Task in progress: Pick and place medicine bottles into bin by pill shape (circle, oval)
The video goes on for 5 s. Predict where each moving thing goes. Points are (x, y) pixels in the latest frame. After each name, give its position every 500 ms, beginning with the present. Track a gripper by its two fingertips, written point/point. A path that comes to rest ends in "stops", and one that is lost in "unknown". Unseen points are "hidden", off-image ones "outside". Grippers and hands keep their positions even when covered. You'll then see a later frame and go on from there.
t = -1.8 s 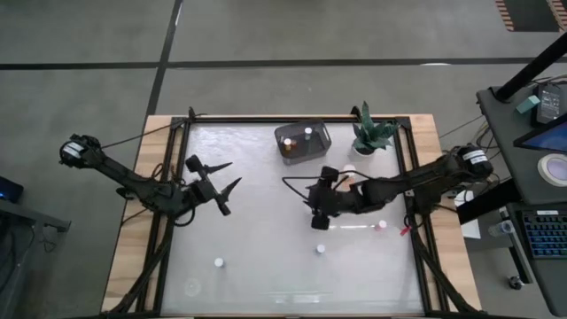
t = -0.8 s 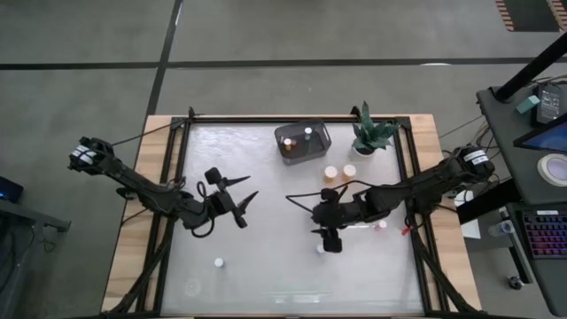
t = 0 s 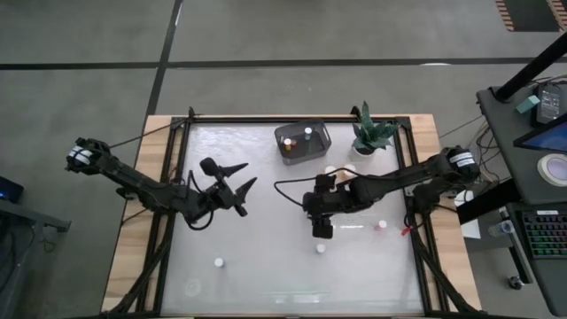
large clear bottle: hidden (309, 207) hidden hidden hidden (295, 205) (277, 214) (280, 214) (283, 192) (273, 158) (284, 139)
robot's right gripper: (307, 218)/(309, 202) (308, 215)/(309, 197) (307, 214)/(308, 198) (305, 212)/(306, 201) (306, 210)/(306, 203) (291, 209)/(292, 200) (288, 212)/(283, 202) (292, 209)/(286, 198) (299, 190)/(293, 179) (283, 154)/(281, 144) (303, 131)/(297, 123)

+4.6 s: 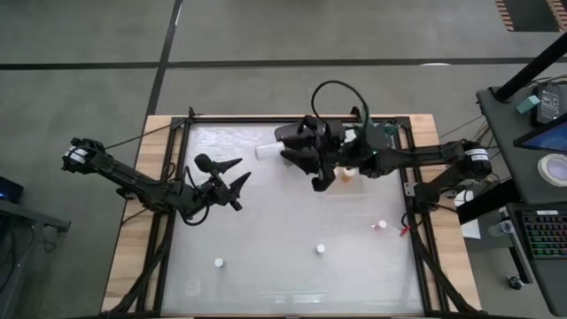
large clear bottle: (270, 151) (287, 136) (279, 126) (283, 105) hidden hidden hidden (315, 144) stops
robot's left gripper: (242, 160)/(250, 171) (243, 160)/(250, 171) (243, 160)/(250, 171) (243, 160)/(250, 171) (243, 160)/(250, 171) (243, 161)/(249, 172) (243, 161)/(249, 172) (242, 161)/(249, 172) (243, 162)/(251, 174) (257, 171)/(265, 183) (288, 191)/(295, 203)
robot's right gripper: (284, 149)/(281, 139) (306, 131)/(299, 123) (276, 118)/(279, 110) (288, 110)/(294, 104) (289, 136)/(294, 130) (299, 144)/(303, 138) (309, 141)/(313, 135) (308, 141)/(315, 132) (310, 163)/(314, 151) (316, 216)/(315, 202) (326, 213)/(325, 198)

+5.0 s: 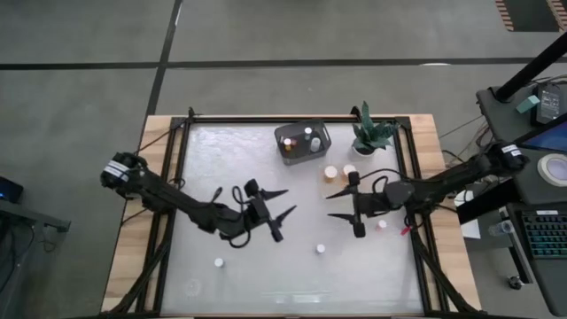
robot's left gripper: (288, 191)/(295, 203) (303, 192)/(310, 205) (308, 191)/(314, 205) (317, 197)/(321, 211) (327, 208)/(329, 221) (323, 221)/(322, 234) (322, 238)/(321, 251) (321, 237)/(321, 256) (321, 239)/(322, 256) (321, 240)/(322, 253) (320, 240)/(320, 247)
robot's right gripper: (326, 213)/(325, 198) (332, 191)/(333, 177) (343, 184)/(345, 169) (354, 179)/(357, 163) (355, 176)/(356, 160) (353, 178)/(354, 162) (353, 177)/(354, 163) (351, 182)/(352, 168) (351, 181)/(352, 167) (351, 180)/(352, 166) (352, 177)/(353, 162)

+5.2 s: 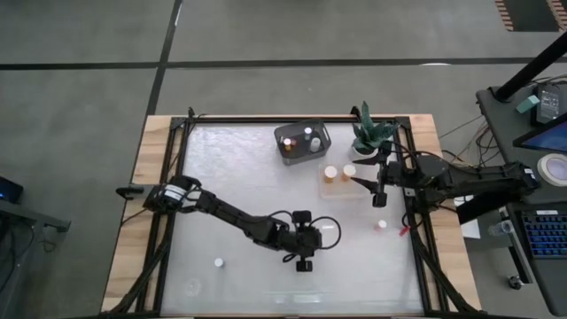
small white-capped bottle: hidden (325, 229) (338, 197) (337, 187) (337, 184) (337, 184) (335, 185) (333, 187) stops
robot's left gripper: (320, 239)/(320, 244) (323, 225)/(323, 230) (336, 193)/(337, 197) (336, 178)/(338, 182) (336, 179)/(337, 183) (335, 180)/(336, 184) (334, 178)/(337, 186) (332, 175)/(334, 183) (321, 181)/(322, 190) (295, 179)/(296, 189) (271, 163)/(273, 172)
robot's right gripper: (352, 176)/(354, 161) (354, 172)/(356, 157) (355, 169)/(358, 153) (355, 166)/(359, 150) (355, 165)/(359, 150) (355, 164)/(359, 149) (355, 164)/(359, 149) (355, 164)/(359, 149) (356, 163)/(360, 148) (354, 168)/(356, 154) (341, 191)/(339, 180)

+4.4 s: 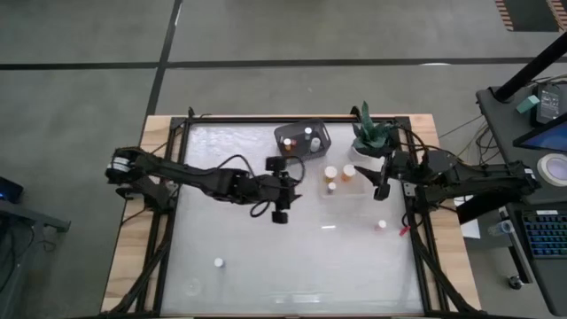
robot's left gripper: (301, 182)/(302, 192) (275, 165)/(277, 174) (257, 160)/(260, 169) (254, 160)/(256, 170) (253, 160)/(256, 170) (250, 158)/(253, 168) stops
robot's right gripper: (355, 165)/(358, 151) (344, 187)/(342, 175) (336, 207)/(339, 198) (367, 219)/(376, 212) (380, 226)/(392, 219) (378, 229)/(391, 221) (375, 230)/(388, 223) (378, 229)/(385, 226) (376, 233)/(382, 230) (353, 227)/(358, 223) (321, 203)/(325, 199)

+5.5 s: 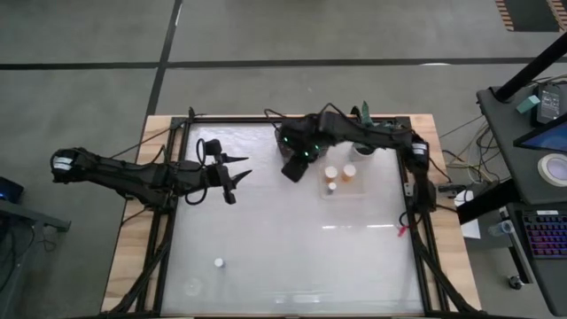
robot's left gripper: (248, 158)/(251, 168) (248, 158)/(251, 168) (248, 158)/(251, 168) (248, 158)/(251, 168) (248, 158)/(251, 168) (248, 158)/(251, 168) (248, 158)/(251, 168) (248, 158)/(251, 167) (248, 158)/(251, 168) (249, 157)/(252, 167) (258, 167)/(261, 176)
robot's right gripper: (297, 166)/(301, 161) (303, 140)/(306, 136) (306, 143)/(309, 138) (304, 145)/(306, 140) (302, 145)/(305, 140) (302, 146)/(306, 139) (299, 143)/(304, 135) (293, 154)/(297, 144) (293, 176)/(296, 164) (299, 196)/(301, 185) (300, 194)/(302, 182)

